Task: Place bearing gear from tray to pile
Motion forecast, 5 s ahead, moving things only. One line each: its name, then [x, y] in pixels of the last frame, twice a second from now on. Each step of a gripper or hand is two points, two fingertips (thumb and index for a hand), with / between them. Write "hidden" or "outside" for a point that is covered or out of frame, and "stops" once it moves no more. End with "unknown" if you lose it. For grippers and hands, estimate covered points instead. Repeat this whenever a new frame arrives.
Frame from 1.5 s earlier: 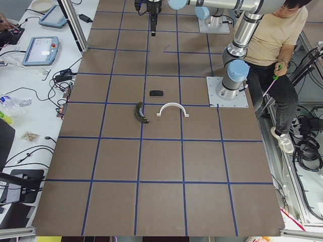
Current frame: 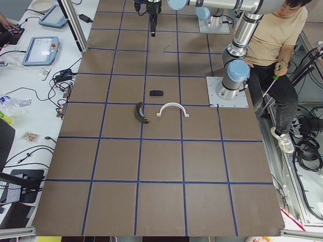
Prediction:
small black bearing gear: hidden hidden hidden hidden [155, 48] [155, 53] [156, 55] stops
robot's left gripper: [153, 37]/[154, 27] [153, 37]/[154, 27] [153, 37]/[154, 27] [153, 37]/[154, 27] [153, 37]/[154, 28] [152, 38]/[153, 29] [153, 40]/[154, 29] [154, 43]/[155, 33] [154, 50]/[156, 41] [155, 55]/[156, 46] [157, 59]/[158, 51]
robot's right gripper: outside outside [150, 9]/[149, 8] [149, 31]/[148, 29] [155, 50]/[155, 48] [154, 51]/[154, 45] [149, 30]/[148, 24] [147, 9]/[145, 4] outside outside outside

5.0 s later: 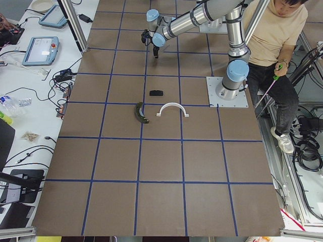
small black bearing gear: [156, 55] [156, 55] [155, 60] [153, 65] [152, 71] [155, 81] [157, 91] [159, 100] stops
hand of seated person on the right: [277, 70]/[276, 75] [276, 69]/[275, 74] [276, 69]/[275, 74] [276, 68]/[275, 73] [275, 68]/[275, 73] [274, 68]/[274, 72] [272, 68]/[274, 72] [272, 68]/[275, 72] [280, 72]/[279, 76] [285, 67]/[283, 72] [284, 67]/[282, 71]
hand of seated person on the left: outside [259, 64]/[257, 68] [270, 50]/[271, 52] [282, 34]/[286, 34] [291, 24]/[297, 22] [281, 44]/[284, 44] [271, 64]/[271, 66] [262, 81]/[260, 86] stops
robot's left gripper: [157, 58]/[158, 51] [156, 59]/[157, 52] [155, 57]/[156, 55] [154, 56]/[155, 54] [152, 75]/[152, 73] [153, 96]/[153, 94] [157, 101]/[157, 98] [156, 101]/[157, 92] [150, 89]/[152, 79] [146, 71]/[148, 61] [149, 48]/[151, 39]
robot's right gripper: outside outside outside outside outside outside outside outside [142, 7]/[143, 5] [144, 22]/[145, 20] [147, 35]/[148, 33]

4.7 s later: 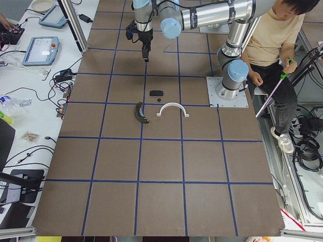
hand of seated person on the right: [287, 66]/[284, 71] [282, 67]/[281, 72] [278, 69]/[277, 73] [276, 69]/[276, 74] [275, 70]/[274, 75] [270, 75]/[271, 80] [273, 77]/[272, 81] [275, 78]/[273, 82] [271, 75]/[269, 81] [267, 72]/[265, 80] [265, 71]/[264, 78]
hand of seated person on the left: [262, 81]/[260, 85] [263, 81]/[261, 85] [263, 81]/[261, 85] [263, 81]/[261, 85] [263, 81]/[261, 85] [263, 81]/[261, 85] [263, 81]/[261, 86] [263, 81]/[261, 86] [265, 79]/[263, 85] [267, 77]/[266, 84] [269, 79]/[268, 86]
robot's left gripper: [147, 63]/[149, 53] [151, 42]/[152, 33] [153, 40]/[155, 31] [153, 40]/[155, 30] [152, 40]/[153, 30] [149, 38]/[149, 30] [151, 42]/[151, 35] [151, 45]/[150, 38] [150, 45]/[149, 40] stops
robot's right gripper: [146, 27]/[147, 26] [148, 36]/[149, 34] [149, 36]/[150, 34] [147, 33]/[149, 28] [143, 12]/[145, 5] outside outside outside outside stops

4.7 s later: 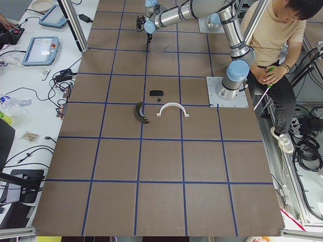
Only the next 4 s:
small black bearing gear: [148, 41] [149, 43] [151, 51] [156, 70] [161, 86] [167, 98] stops
hand of seated person on the right: [265, 71]/[263, 79] [265, 71]/[265, 77] [266, 71]/[267, 75] [268, 72]/[269, 76] [269, 72]/[270, 76] [267, 71]/[268, 75] stops
hand of seated person on the left: [268, 77]/[266, 84] [269, 80]/[269, 87] [270, 82]/[271, 88] [271, 80]/[272, 85] stops
robot's left gripper: [149, 43]/[148, 41] [149, 43]/[149, 42] [152, 50]/[152, 48] [158, 68]/[158, 66] [159, 92]/[159, 90] [166, 99]/[167, 96] [166, 100]/[167, 94] [155, 87]/[157, 76] [148, 54]/[149, 44]

